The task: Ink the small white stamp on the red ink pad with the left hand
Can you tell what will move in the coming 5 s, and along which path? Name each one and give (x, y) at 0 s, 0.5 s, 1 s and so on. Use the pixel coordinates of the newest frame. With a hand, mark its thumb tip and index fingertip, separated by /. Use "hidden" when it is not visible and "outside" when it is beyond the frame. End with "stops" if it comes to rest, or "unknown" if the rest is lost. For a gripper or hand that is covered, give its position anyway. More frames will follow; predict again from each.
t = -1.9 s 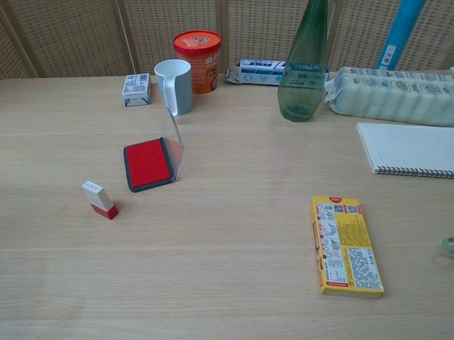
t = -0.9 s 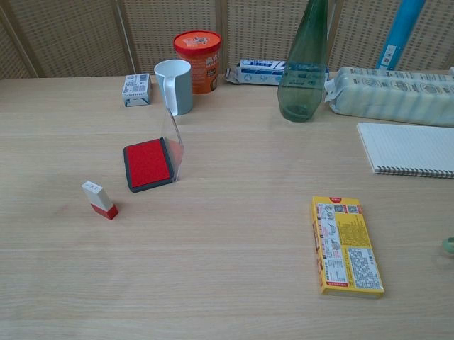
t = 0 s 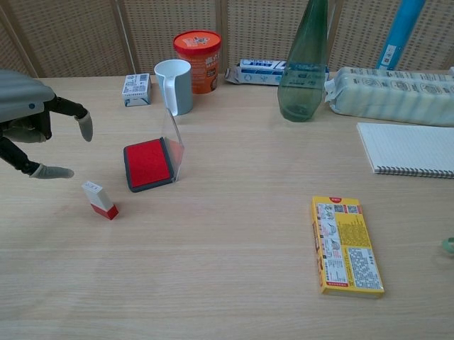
small white stamp with red base: (100, 200) (100, 200) (100, 200) (100, 200) (100, 200) (102, 200) (104, 198) (101, 197) (102, 174) (122, 142) (132, 138)
left robot hand: (72, 174)/(89, 140) (62, 162)/(79, 138) (66, 175)/(72, 161) (80, 182)/(80, 170) (84, 192)/(89, 176) (90, 197)/(97, 181) (95, 195)/(101, 182) (96, 198)/(95, 184) (98, 175)/(93, 162) (118, 140)/(110, 129) (129, 134)/(121, 124)

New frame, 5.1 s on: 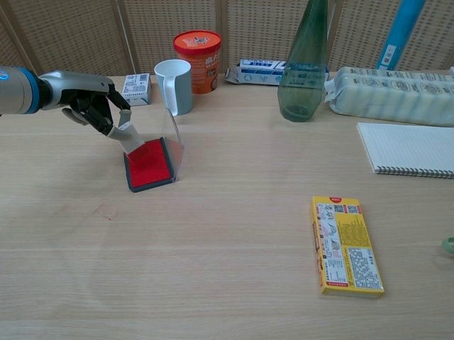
small white stamp with red base: (133, 141) (137, 150) (140, 154) (141, 146) (121, 154) (74, 196) (68, 217) (66, 215) stops
left robot hand: (130, 137)/(121, 127) (135, 144)/(128, 136) (143, 152)/(133, 142) (143, 143)/(132, 133) (119, 152)/(109, 139) (69, 195)/(60, 179) (65, 216)/(55, 202) (64, 214)/(53, 200) (62, 211)/(52, 197) (60, 212)/(55, 197) (65, 208)/(67, 196)

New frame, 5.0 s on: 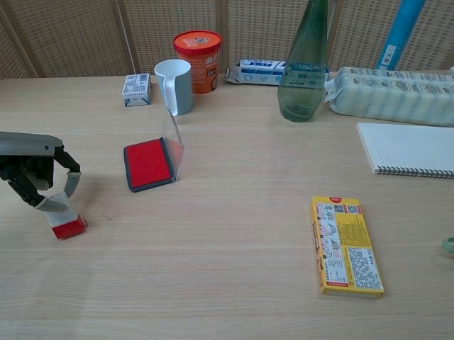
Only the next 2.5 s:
left robot hand: (65, 208)/(67, 196) (70, 210)/(70, 198) (63, 189)/(87, 162) (53, 133)/(70, 100) outside outside

